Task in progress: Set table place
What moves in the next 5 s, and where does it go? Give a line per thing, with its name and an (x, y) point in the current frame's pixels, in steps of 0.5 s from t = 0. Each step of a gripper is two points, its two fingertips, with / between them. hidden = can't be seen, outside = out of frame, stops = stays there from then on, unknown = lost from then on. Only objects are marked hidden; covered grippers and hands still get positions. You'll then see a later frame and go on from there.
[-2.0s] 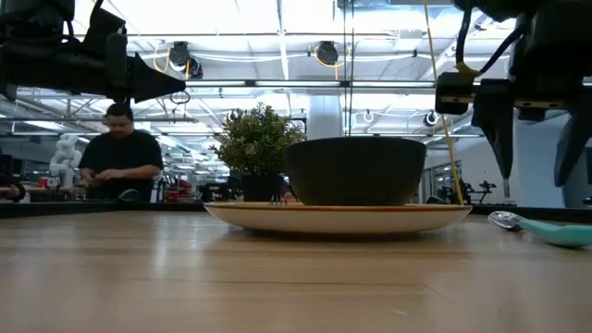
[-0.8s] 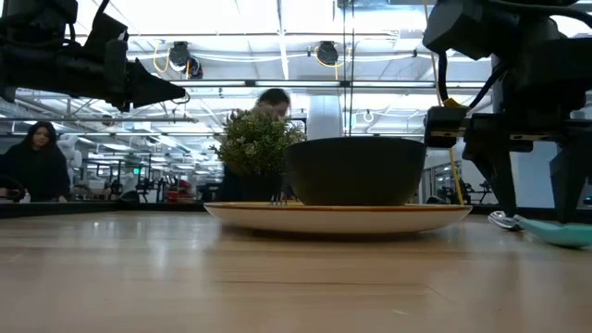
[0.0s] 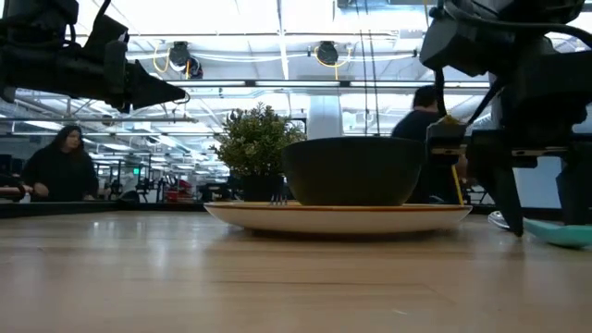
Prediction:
spoon with teal handle: (546, 230) (547, 230) (549, 231) (515, 173) (476, 105) (430, 52) (366, 42) (315, 84) (293, 104) (293, 119) (300, 132)
robot's left gripper: (185, 93)/(186, 93) (185, 99)/(185, 98) (185, 99)/(185, 98) (184, 103)/(185, 102) (184, 107)/(184, 106) (184, 106)/(184, 105) (184, 109)/(184, 108) stops
robot's right gripper: (561, 248)/(511, 241) (561, 253)/(514, 247) (544, 251)/(527, 249) (541, 248)/(525, 246) (530, 196)/(514, 195) (417, 60)/(407, 62) (329, 15)/(326, 20) (283, 67)/(282, 72) (259, 84)/(259, 88) (269, 110)/(270, 115) (273, 119)/(274, 122)

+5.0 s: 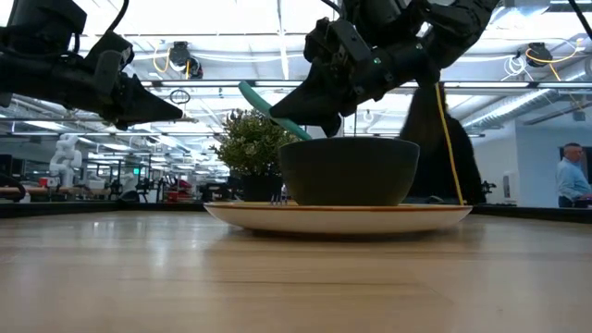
spoon with teal handle: (300, 132) (299, 132) (298, 130) (305, 142) (308, 146) (311, 150) (314, 154) stops
dark gray bowl: (349, 171) (349, 171) (349, 171) (349, 171) (352, 171) (355, 172) (359, 172) stops
robot's right gripper: (273, 119)/(274, 122) (273, 117)/(273, 121) (272, 116)/(272, 119) (279, 126)/(279, 129) (286, 144)/(286, 146) (288, 148)/(288, 150) stops

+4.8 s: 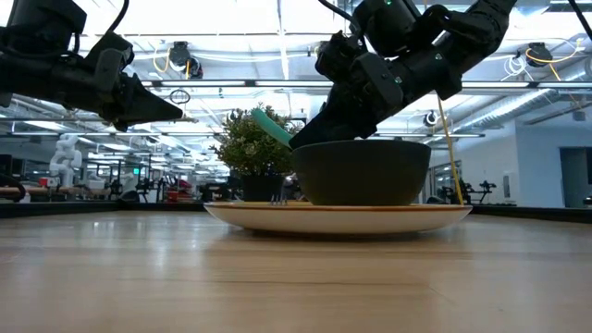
robot's right gripper: (291, 149)/(290, 152) (291, 148)/(290, 153) (291, 125)/(289, 133) (300, 87)/(298, 97) (305, 75)/(303, 86) (309, 62)/(307, 73) (349, 11)/(345, 24) (383, 6)/(380, 17) outside outside/(453, 1) (477, 11)/(470, 21)

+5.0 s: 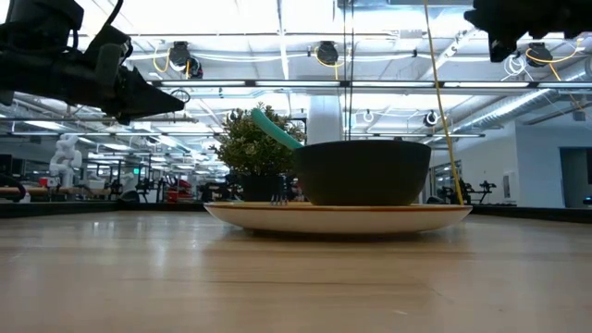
robot's left gripper: (184, 105)/(184, 104) (184, 105)/(184, 104) (184, 105)/(184, 104) (184, 105)/(184, 104) (182, 54)/(182, 53) (165, 41)/(165, 40) (143, 31)/(142, 30) (134, 47)/(132, 46) (128, 78)/(126, 76) (118, 60)/(117, 60) (115, 49)/(114, 49)
robot's right gripper: (477, 11)/(470, 21) (473, 34)/(470, 37) (467, 45)/(467, 45) (467, 56)/(467, 56) (467, 65)/(467, 65) (467, 66)/(467, 66) (467, 65)/(467, 65) (467, 65)/(467, 65) (463, 77)/(463, 77) (464, 78)/(464, 78) (468, 76)/(468, 76)

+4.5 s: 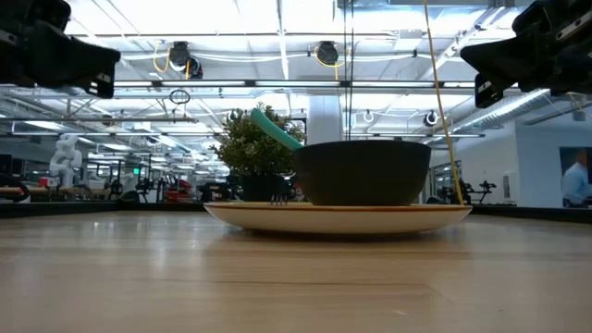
robot's left gripper: (118, 60)/(117, 60) (115, 49)/(114, 49) (118, 49)/(117, 48) (124, 53)/(122, 52) stops

